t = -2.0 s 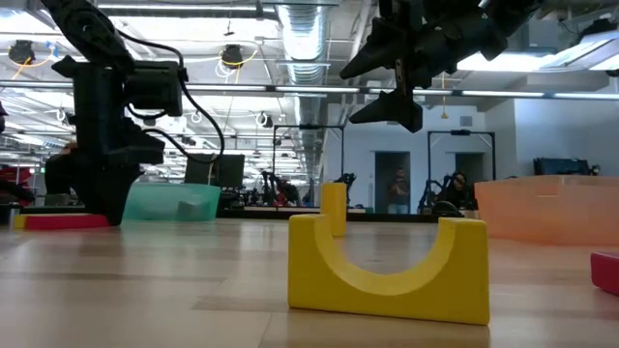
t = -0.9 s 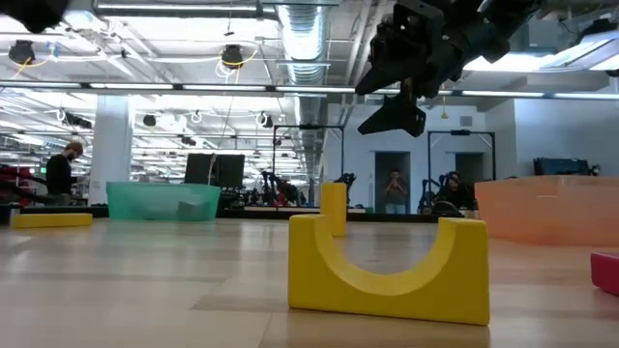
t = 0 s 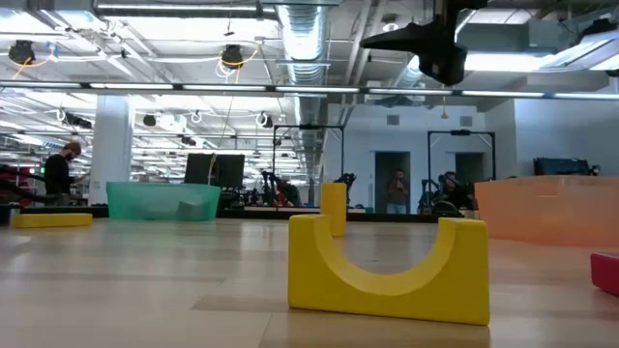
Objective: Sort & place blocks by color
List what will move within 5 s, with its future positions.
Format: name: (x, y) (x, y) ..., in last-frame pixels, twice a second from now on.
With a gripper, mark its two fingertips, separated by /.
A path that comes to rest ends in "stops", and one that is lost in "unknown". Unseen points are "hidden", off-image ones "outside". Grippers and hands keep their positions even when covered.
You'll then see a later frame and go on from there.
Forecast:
yellow cylinder block: (333, 209) (333, 209) (333, 209) (333, 209) (333, 209) (333, 209) (336, 208) (403, 163) (484, 125) (544, 150) hidden
robot's left gripper: outside outside/(27, 66) (260, 110)/(276, 88) (307, 158)/(307, 151) (335, 178)/(326, 178) (340, 211)/(333, 211) (339, 210)/(337, 211) (381, 158)/(384, 153) (498, 119)/(504, 109) (530, 159)/(547, 151) (454, 130)/(473, 118)
robot's right gripper: outside/(364, 50) (374, 26)/(381, 85) (425, 79)/(428, 107) (447, 92)/(455, 122) (435, 93)/(450, 127) (440, 86)/(456, 123) (438, 88)/(454, 124) (438, 78)/(457, 114) (443, 23)/(458, 66) (453, 4)/(465, 52) (460, 26)/(474, 67)

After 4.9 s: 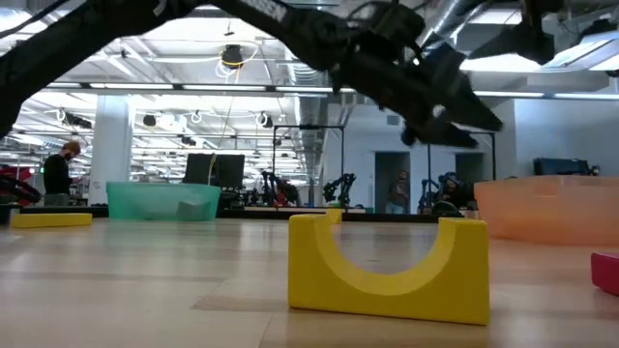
yellow flat block: (51, 220) (51, 220) (51, 220) (51, 220) (51, 220) (103, 189) (191, 136) (274, 101) (407, 97) (518, 124) (548, 174)
robot's left gripper: (477, 142)/(500, 126) (333, 116)/(340, 111) (214, 123)/(223, 112) (79, 170)/(100, 169) (53, 201)/(79, 205) (55, 223)/(77, 231) (165, 178)/(172, 175) (282, 91)/(284, 82) (418, 78)/(419, 68) (540, 109)/(546, 100) (533, 148)/(553, 136)
robot's right gripper: (456, 15)/(468, 59) (459, 40)/(473, 76) (409, 48)/(425, 82) (354, 67)/(367, 105) (345, 70)/(355, 113) (348, 68)/(357, 112) (352, 70)/(361, 115) (379, 85)/(394, 122) (460, 62)/(481, 95) (495, 67)/(517, 95) (499, 74)/(521, 99)

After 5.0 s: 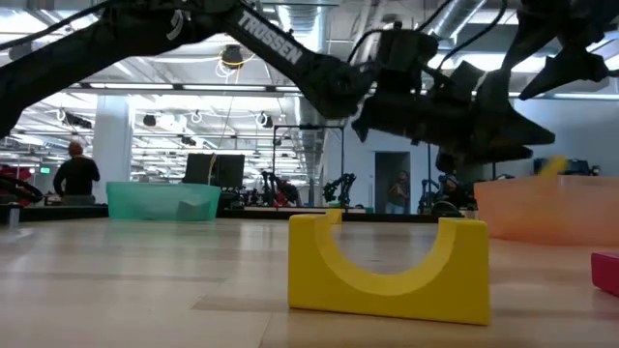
plain wooden cube: hidden hidden hidden hidden hidden (403, 142) (341, 82) (300, 46) (295, 43) (294, 38) (293, 33)
robot's left gripper: (533, 148)/(553, 136) (412, 76)/(429, 65) (299, 72)/(313, 64) (241, 56)/(256, 42) (235, 59)/(248, 46) (216, 100)/(232, 83) (275, 60)/(279, 29) (283, 54)/(288, 26) (284, 53)/(288, 26) (285, 43)/(288, 20) (285, 43)/(288, 20)
robot's right gripper: (499, 74)/(521, 99) (482, 90)/(510, 108) (463, 177)/(493, 179) (461, 212)/(485, 212) (469, 218)/(474, 217) (396, 133)/(398, 135) (325, 37)/(325, 43) (297, 41)/(297, 48) (295, 43)/(295, 50) (294, 40)/(295, 48) (294, 32)/(294, 40)

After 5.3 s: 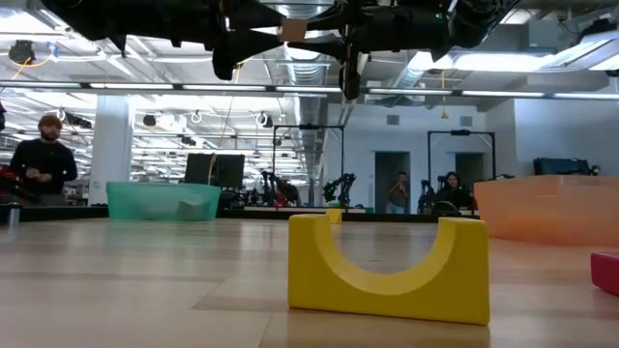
plain wooden cube: (292, 30) (292, 28) (287, 40) (255, 83) (197, 145) (160, 192) (157, 206) stops
robot's left gripper: (285, 40)/(288, 23) (286, 34)/(287, 28) (286, 37)/(286, 34) (242, 83)/(243, 82) (164, 160)/(166, 160) (157, 175)/(164, 175) (160, 170)/(182, 166) (205, 122)/(222, 111) (262, 47)/(257, 17) (235, 36)/(227, 6) (232, 79)/(224, 50)
robot's right gripper: (293, 30)/(293, 38) (293, 27)/(293, 35) (293, 24)/(294, 46) (305, 51)/(308, 84) (301, 56)/(307, 91) (301, 53)/(306, 90) (301, 56)/(307, 92) (301, 54)/(307, 91) (301, 43)/(305, 84) (350, 62)/(363, 102) (485, 95)/(540, 120)

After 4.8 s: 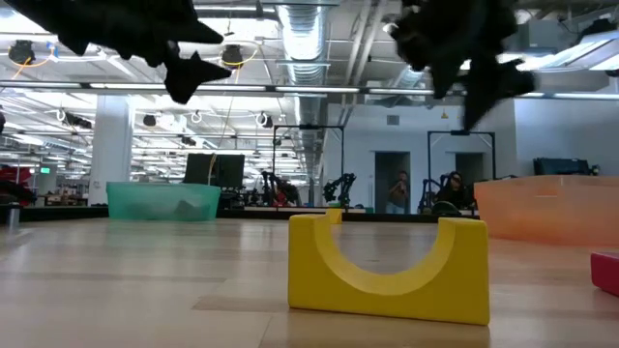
red flat block: (612, 274) (612, 274) (612, 274) (612, 274) (612, 274) (612, 274) (613, 277) (615, 294) (617, 310) (617, 323) (617, 323)
robot's left gripper: (231, 73)/(223, 42) (233, 77)/(224, 49) (237, 72)/(231, 42) (233, 63)/(227, 28) (208, 70)/(204, 41) (215, 63)/(212, 38) (231, 71)/(229, 46) (232, 70)/(229, 43) (231, 69)/(227, 41) stops
robot's right gripper: (436, 98)/(462, 129) outside outside outside outside outside outside outside (591, 264)/outside outside (461, 112)/(503, 130)

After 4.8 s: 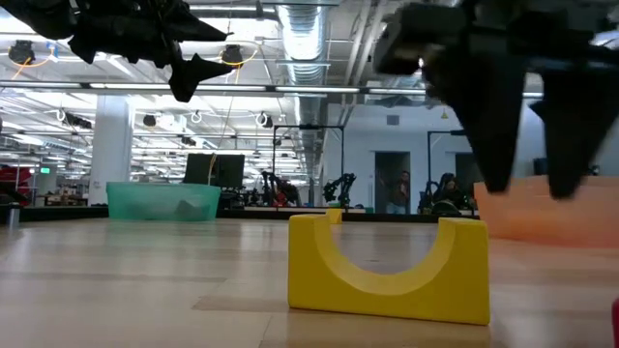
red flat block: (617, 323) (617, 323) (617, 323) (617, 323) (617, 322) (598, 266) (495, 93) (402, 32) (349, 82) (319, 102) (316, 101)
robot's left gripper: (231, 68)/(226, 40) (229, 62)/(223, 29) (202, 41)/(195, 1) (193, 45)/(185, 5) (191, 48)/(184, 9) (189, 45)/(180, 3) (198, 51)/(199, 10) (247, 74)/(258, 26) (295, 89)/(307, 35) (300, 124)/(317, 74) (307, 112)/(315, 90)
robot's right gripper: (512, 198)/(578, 200) outside/(526, 57) outside outside/(576, 207) outside/(565, 260) outside/(590, 309) (549, 18)/(528, 37) (383, 33)/(386, 39) (330, 84)/(333, 90) (321, 104)/(325, 108) (318, 103)/(322, 107)

